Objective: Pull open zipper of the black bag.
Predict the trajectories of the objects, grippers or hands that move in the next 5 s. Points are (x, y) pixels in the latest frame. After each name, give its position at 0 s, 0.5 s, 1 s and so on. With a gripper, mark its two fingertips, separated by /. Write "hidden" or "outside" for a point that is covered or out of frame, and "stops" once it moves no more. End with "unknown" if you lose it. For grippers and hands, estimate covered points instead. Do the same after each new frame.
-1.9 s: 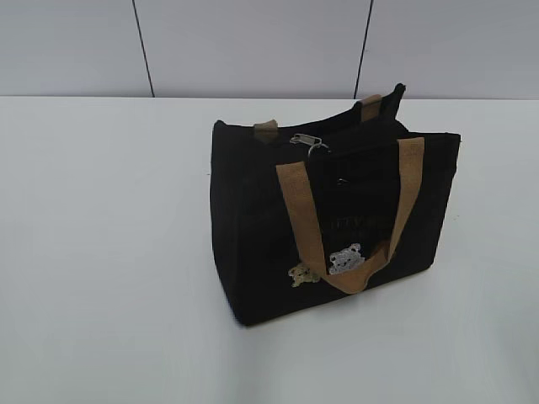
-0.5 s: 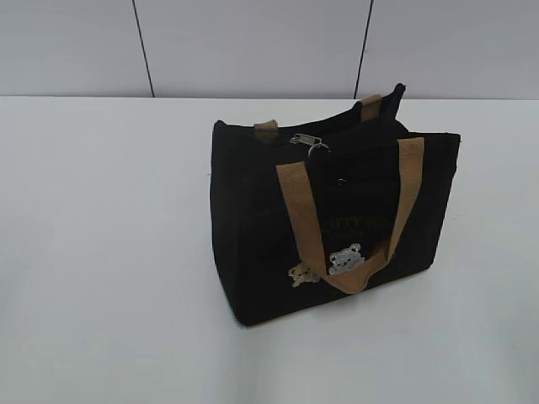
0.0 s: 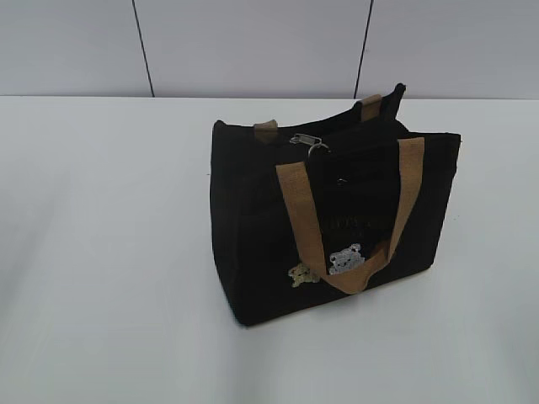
robot's left gripper: outside (51, 95)/(89, 109) (141, 137)/(165, 163) (210, 134)/(221, 162) (237, 151)/(242, 163) (238, 155)/(239, 156) (240, 162)/(240, 163) (241, 167)/(241, 168) stops
robot's right gripper: outside outside outside outside outside outside outside outside outside (451, 52)/(480, 40) (317, 126)/(340, 111)

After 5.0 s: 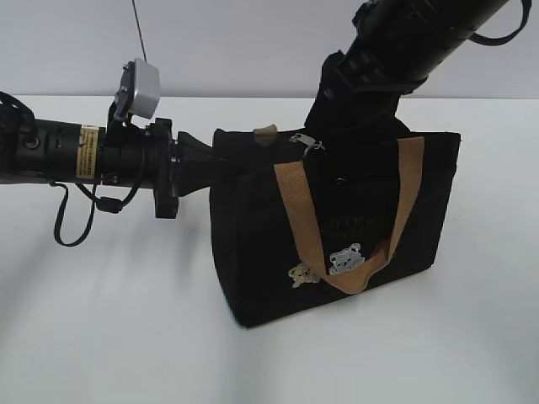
silver zipper pull: (308, 142) (309, 142) (309, 142) (309, 143) (311, 150) (321, 149) (339, 139) (380, 127) (407, 120) stops
robot's left gripper: (241, 169)/(242, 170) (241, 169)/(242, 170) (242, 170)/(242, 171) (242, 170)/(242, 171) (242, 170)/(242, 171) (241, 170)/(242, 171) (241, 170)/(242, 171) (241, 170)/(241, 171) (241, 170)/(241, 171) (241, 170)/(241, 172) (235, 152)/(241, 166)
robot's right gripper: (313, 130)/(337, 115) (283, 129)/(308, 118) (296, 137)/(318, 126) (294, 139)/(310, 132) (295, 151)/(302, 148) (300, 149)/(300, 149) (334, 133)/(334, 133) (389, 115)/(389, 115) (404, 111)/(404, 111) (400, 108)/(401, 108) (380, 110)/(418, 103)

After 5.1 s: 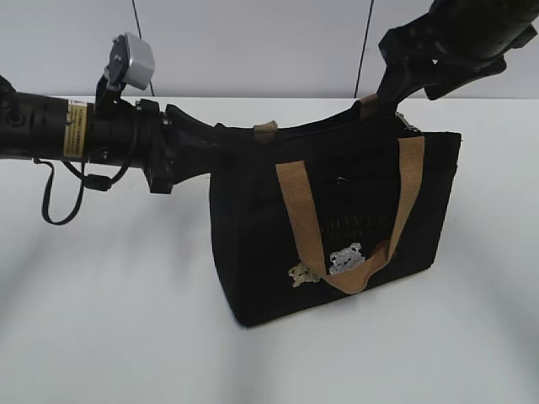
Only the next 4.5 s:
robot's left gripper: (230, 142)/(237, 158) (142, 60)/(160, 76) (7, 92)/(44, 87) outside/(1, 142) outside outside stops
robot's right gripper: (384, 103)/(424, 96) (410, 78)/(452, 70) (427, 91)/(471, 83) (513, 94)/outside outside outside outside stops

